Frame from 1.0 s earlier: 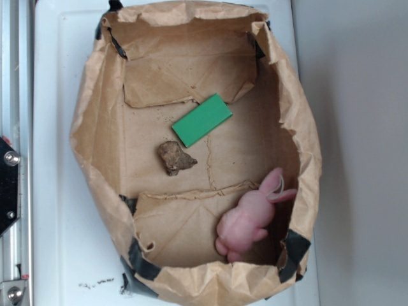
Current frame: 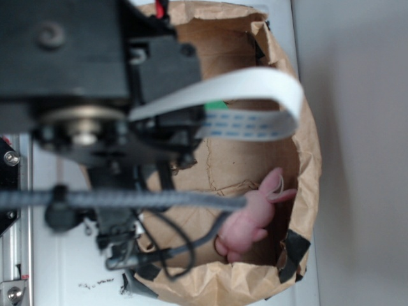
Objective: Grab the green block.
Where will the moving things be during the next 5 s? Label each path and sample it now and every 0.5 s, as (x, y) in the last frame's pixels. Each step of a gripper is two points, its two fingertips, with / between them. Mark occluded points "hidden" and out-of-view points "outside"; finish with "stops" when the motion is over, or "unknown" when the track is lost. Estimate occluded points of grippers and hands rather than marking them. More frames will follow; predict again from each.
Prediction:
black robot gripper: (120, 143)/(126, 220) (160, 117)/(174, 189) (175, 104)/(210, 166) (176, 103)/(214, 163) (183, 103)/(224, 160) (196, 97)/(237, 145) (193, 86)/(231, 128) (187, 80)/(224, 116) (177, 87)/(215, 122) (173, 84)/(212, 118) (167, 88)/(206, 123)

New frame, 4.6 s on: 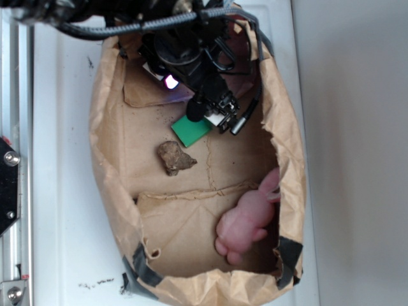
green block: (201, 120) (201, 121) (201, 121) (201, 122) (201, 122) (201, 122) (201, 122) (201, 122) (201, 122) (204, 121) (219, 115)
black robot gripper: (172, 84)/(212, 117) (166, 89)/(205, 124) (160, 95)/(198, 131) (162, 100)/(199, 135) (168, 105)/(206, 138) (173, 112)/(207, 142) (178, 117)/(208, 143) (180, 119)/(205, 144) (181, 119)/(203, 142) (184, 118)/(203, 140) (191, 112)/(215, 140)

